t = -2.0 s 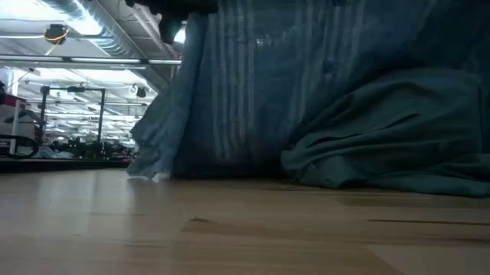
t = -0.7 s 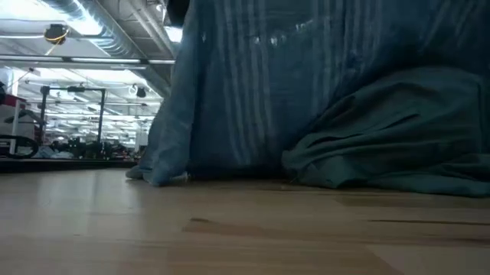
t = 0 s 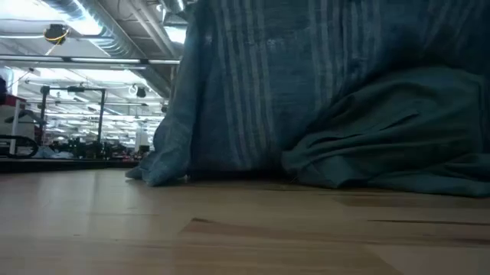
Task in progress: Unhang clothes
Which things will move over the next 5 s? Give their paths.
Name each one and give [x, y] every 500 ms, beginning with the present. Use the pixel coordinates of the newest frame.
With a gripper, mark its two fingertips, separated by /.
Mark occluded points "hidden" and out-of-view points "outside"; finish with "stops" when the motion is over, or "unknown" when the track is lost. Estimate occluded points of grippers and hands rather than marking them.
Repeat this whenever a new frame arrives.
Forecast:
blue striped button-up shirt: [322, 79] [319, 81] [316, 83] [312, 84] [309, 86] [308, 87] [311, 86] [319, 84] [321, 83] [324, 84] [329, 90]

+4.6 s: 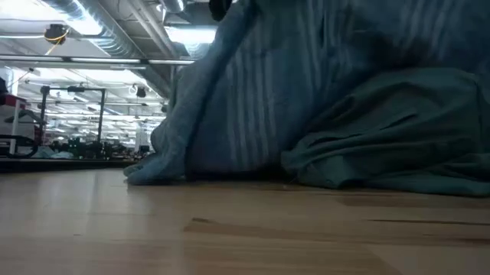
blue striped button-up shirt: [325, 85] [330, 91] [334, 97] [337, 101] [335, 102] [332, 102] [330, 102] [329, 102] [328, 102] [325, 102] [319, 104]
dark clothes hanger: hidden hidden hidden [417, 20] [404, 27] [392, 25] [390, 25] [389, 25] [389, 24] [390, 24] [393, 26]
left gripper: outside outside outside [254, 13]/[251, 0] [295, 18]/[293, 0] [341, 25]/[332, 0] [345, 32]/[343, 21] [344, 36]/[345, 31] [341, 37]/[343, 32] [341, 34]/[343, 29] [337, 39]/[339, 33]

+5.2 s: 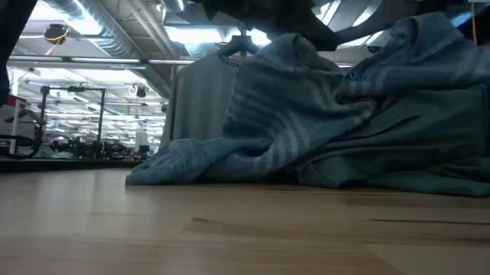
blue striped button-up shirt: [315, 105] [308, 107] [300, 110] [295, 113] [293, 114] [294, 114] [294, 112] [294, 102] [300, 89] [312, 84] [319, 82]
dark green garment: [400, 142] [397, 143] [384, 145] [380, 146] stops
dark clothes hanger: [394, 28] [391, 33] [378, 37] [374, 44] [369, 47] [370, 49] [368, 44] [366, 28] hidden hidden hidden
left gripper: [335, 44]/[337, 37] [323, 44]/[325, 37] [305, 47]/[307, 40] [300, 54]/[302, 48] [295, 58]/[298, 51] [296, 58]/[299, 52] [295, 51]/[298, 45] [286, 27]/[288, 21] outside outside outside
right gripper: outside outside outside [331, 34]/[341, 27] [316, 53]/[325, 41] [321, 54]/[326, 46] [323, 58]/[328, 51] [324, 39]/[329, 34] outside outside outside

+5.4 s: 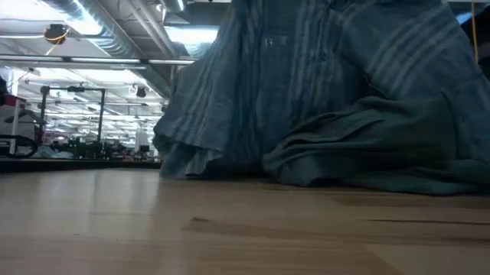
blue striped button-up shirt: [320, 80] [312, 79] [301, 88] [291, 122] [288, 125] [283, 129] [281, 130] [282, 130] [283, 128] [285, 126] [285, 125]
dark clothes hanger: hidden hidden hidden [360, 8] hidden [398, 25] [396, 56] [417, 82] [410, 142] [394, 179] [394, 179]
left gripper: outside [228, 18]/[231, 15] [201, 44]/[204, 41] [215, 60]/[219, 57] [199, 77]/[204, 73] [192, 99]/[196, 95] [195, 113]/[200, 109] [197, 116]/[202, 113] [193, 105]/[207, 101] [184, 85]/[219, 81] [178, 74]/[224, 69]
right gripper: outside outside outside outside outside [398, 24]/[406, 24] [391, 57]/[400, 57] [375, 38]/[402, 38] [347, 38]/[385, 29] [328, 57]/[360, 60] [331, 71]/[353, 78]

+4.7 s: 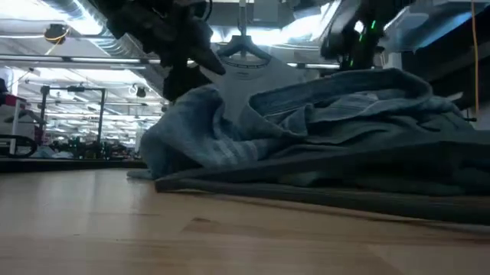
blue striped button-up shirt: [286, 125] [285, 125] [285, 125] [314, 115] [345, 100] [349, 118] [348, 117] [345, 115] stops
left gripper: [179, 76]/[224, 73] [178, 72]/[224, 66] [180, 69]/[227, 63] [202, 34]/[245, 24] [217, 21]/[250, 7] [241, 31]/[248, 7] [241, 32]/[246, 12] [240, 24]/[244, 9] [217, 23]/[212, 12] [220, 44]/[205, 32] [220, 53]/[200, 45]
right gripper: [325, 58]/[354, 72] [335, 80]/[352, 82] [335, 82]/[345, 84] [348, 37]/[355, 37] outside [387, 65]/[397, 65] [386, 63]/[398, 62] [384, 42]/[398, 34] [357, 40]/[383, 31] [328, 53]/[364, 42] [321, 57]/[349, 54]

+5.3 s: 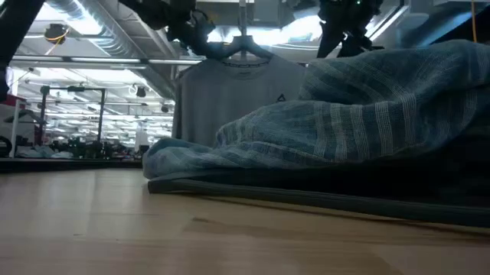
gray T-shirt: [243, 125] [245, 124] [247, 123] [242, 122] [238, 121] [235, 118] [231, 116] [226, 115] [222, 114] [209, 109] [201, 107]
dark clothes hanger: [243, 56] [246, 54] [248, 53] [245, 52] [243, 49] [242, 44] [239, 43] [237, 42] [235, 41] [225, 35] [220, 34]
left gripper: [221, 57]/[198, 52] [219, 61]/[184, 80] [226, 59]/[183, 79] [227, 54]/[181, 73] [222, 52]/[180, 65] [218, 48]/[188, 56] [215, 46]/[195, 51] [213, 44]/[202, 47] [211, 42]/[205, 44] [198, 32]/[191, 33] [193, 27]/[187, 29]

